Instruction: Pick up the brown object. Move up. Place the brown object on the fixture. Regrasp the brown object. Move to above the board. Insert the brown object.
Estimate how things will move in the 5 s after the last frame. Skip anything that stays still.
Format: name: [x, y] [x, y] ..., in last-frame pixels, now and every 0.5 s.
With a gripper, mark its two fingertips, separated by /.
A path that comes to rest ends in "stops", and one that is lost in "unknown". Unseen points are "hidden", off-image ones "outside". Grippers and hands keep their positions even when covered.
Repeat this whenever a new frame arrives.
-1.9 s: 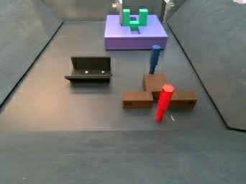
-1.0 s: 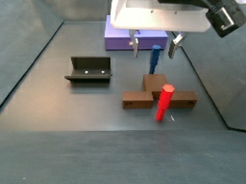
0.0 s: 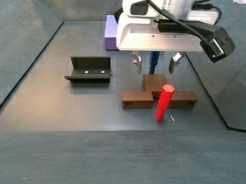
brown T-shaped block: [158, 93] [158, 93] [158, 93] [158, 93] [160, 94] [163, 94] [166, 95] [169, 96] [173, 83] [171, 67] [152, 42]
gripper: [138, 70]/[168, 71] [139, 74]/[168, 75] [140, 77]/[169, 78] [141, 81]/[168, 82] [149, 82]/[161, 82] [153, 83]/[165, 82] [155, 85]/[167, 85] [156, 85]/[168, 85] [158, 71]/[172, 71] [155, 57]/[170, 57] [139, 26]/[156, 25]

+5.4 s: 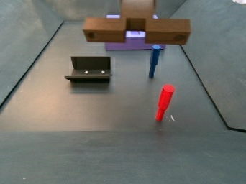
brown T-shaped block: [137, 22] [122, 29] [109, 37] [103, 49] [95, 52] [87, 55] [84, 59] [85, 64] stops
gripper: [127, 7]/[145, 7] outside [104, 17]/[120, 19] [97, 31]/[111, 31] [88, 31]/[102, 32] [80, 33]/[93, 34] [77, 41]/[90, 41] [80, 46]/[92, 47] [73, 48]/[100, 49] [66, 28]/[96, 28] [65, 8]/[95, 5]

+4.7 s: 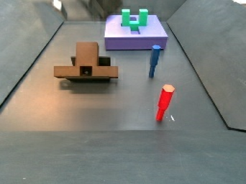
gripper: [65, 15]/[95, 15] [67, 8]/[97, 4] [68, 21]/[97, 17] [53, 27]/[85, 29] [59, 31]/[90, 32] [70, 39]/[98, 39] [75, 45]/[102, 44] [72, 53]/[100, 52] [74, 56]/[101, 54] [82, 54]/[94, 54] [83, 54]/[95, 54]

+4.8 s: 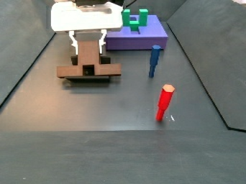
brown T-shaped block: [89, 63] [87, 61] [83, 49] [73, 7] hidden hidden hidden hidden hidden hidden hidden
gripper: [83, 54]/[95, 54] [82, 54]/[94, 53] [77, 45]/[90, 44] outside outside outside outside outside outside outside outside

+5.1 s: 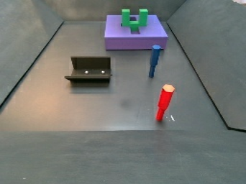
brown T-shaped block: hidden hidden [130, 0] [132, 0] [134, 0] [136, 0] [132, 1] [136, 5] [135, 9] [135, 12] [135, 14]
gripper: outside outside outside outside outside outside outside outside outside/[137, 1] outside/[132, 3] [134, 1]/[135, 5]

